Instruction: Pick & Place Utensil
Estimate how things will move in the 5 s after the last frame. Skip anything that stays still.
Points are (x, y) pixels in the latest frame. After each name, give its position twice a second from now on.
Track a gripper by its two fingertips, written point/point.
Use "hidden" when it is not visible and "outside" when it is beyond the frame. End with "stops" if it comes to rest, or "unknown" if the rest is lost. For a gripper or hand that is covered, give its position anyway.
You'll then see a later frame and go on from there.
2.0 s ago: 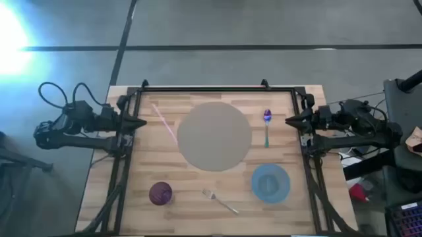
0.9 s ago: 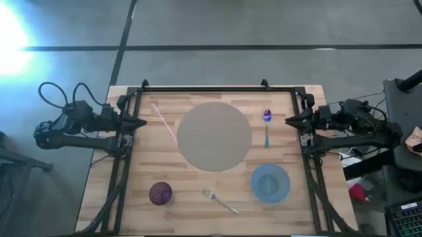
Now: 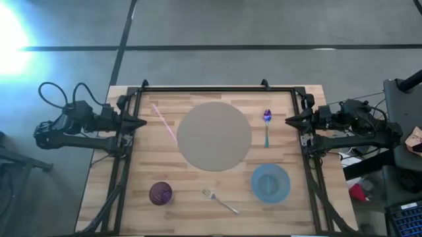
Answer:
robot's right gripper: (285, 122)/(284, 121) (285, 122)/(284, 121) (285, 122)/(284, 121) (285, 122)/(284, 121) (285, 122)/(284, 121) (283, 123)/(282, 121) (272, 132)/(271, 123) (272, 147)/(270, 138) (268, 163)/(265, 155) (265, 167)/(262, 158) (264, 169)/(261, 161)

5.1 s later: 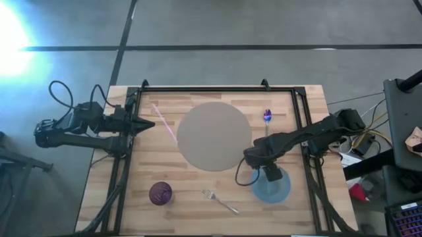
blue plastic bowl: (270, 183) (270, 183) (269, 183) (258, 173) (235, 144) (223, 98) (222, 120) (220, 126) (215, 125) (217, 130) (218, 136)
robot's right gripper: (265, 169)/(262, 161) (265, 168)/(263, 163) (264, 166)/(264, 165) (257, 162)/(257, 162) (240, 128)/(240, 128) (236, 93)/(236, 93) (235, 117)/(236, 117) (228, 110)/(228, 110) (226, 115)/(226, 115) (227, 118)/(228, 118) (227, 124)/(227, 124)

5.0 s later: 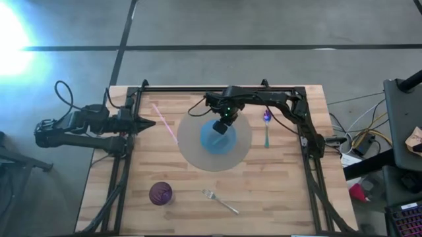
robot's left gripper: (160, 125)/(160, 125) (160, 125)/(160, 125) (160, 125)/(160, 125) (160, 126)/(160, 126) (163, 127)/(163, 127) (167, 113)/(169, 119) (167, 107)/(169, 113) (166, 125)/(167, 131) (167, 156)/(168, 162) (171, 166)/(171, 173) (165, 163)/(166, 170)
robot's right gripper: (227, 124)/(227, 124) (227, 125)/(227, 125) (226, 125)/(226, 124) (223, 124)/(226, 120) (226, 118)/(229, 112) (240, 115)/(241, 109) (252, 128)/(253, 122) stops

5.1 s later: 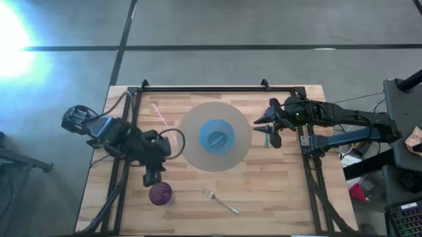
purple cup: (162, 194) (162, 194) (162, 194) (162, 194) (161, 194) (161, 194) (167, 180) (174, 144) (179, 102) (184, 98) (185, 107)
robot's left gripper: (164, 162)/(165, 169) (162, 176)/(162, 185) (157, 178)/(158, 186) (157, 180)/(159, 188) (157, 181)/(159, 188) (158, 184)/(158, 184) (164, 175)/(164, 175) (170, 128)/(170, 128) (170, 91)/(170, 91) (174, 89)/(174, 89) (180, 97)/(180, 97)

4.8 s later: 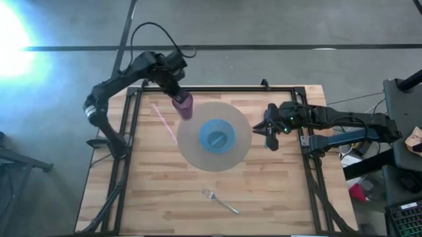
purple cup: (183, 105) (189, 109) stops
robot's left gripper: (177, 96)/(177, 96) (183, 98)/(183, 98) (183, 101)/(183, 101) (184, 100)/(184, 100) (183, 101)/(183, 101) (183, 101)/(183, 101) (182, 100)/(184, 102) (181, 97)/(185, 100) (176, 92)/(180, 95) (175, 89)/(178, 94) (189, 117)/(190, 122)
robot's right gripper: (253, 132)/(253, 129) (253, 132)/(253, 130) (253, 132)/(253, 130) (253, 132)/(253, 130) (253, 132)/(253, 130) (253, 132)/(253, 130) (253, 132)/(253, 130) (253, 132)/(253, 130) (253, 132)/(254, 129) (256, 129)/(256, 126) (258, 118)/(259, 116)

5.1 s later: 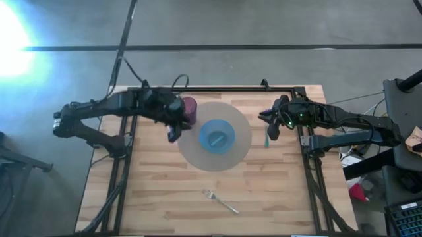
robot's left gripper: (190, 122)/(191, 127) (194, 143)/(194, 149) (198, 151)/(197, 157) stops
robot's right gripper: (258, 117)/(259, 114) (268, 102)/(269, 100) (270, 98)/(274, 96) (264, 106)/(269, 103) (266, 104)/(271, 101) (270, 111)/(274, 108) (267, 111)/(272, 109) stops

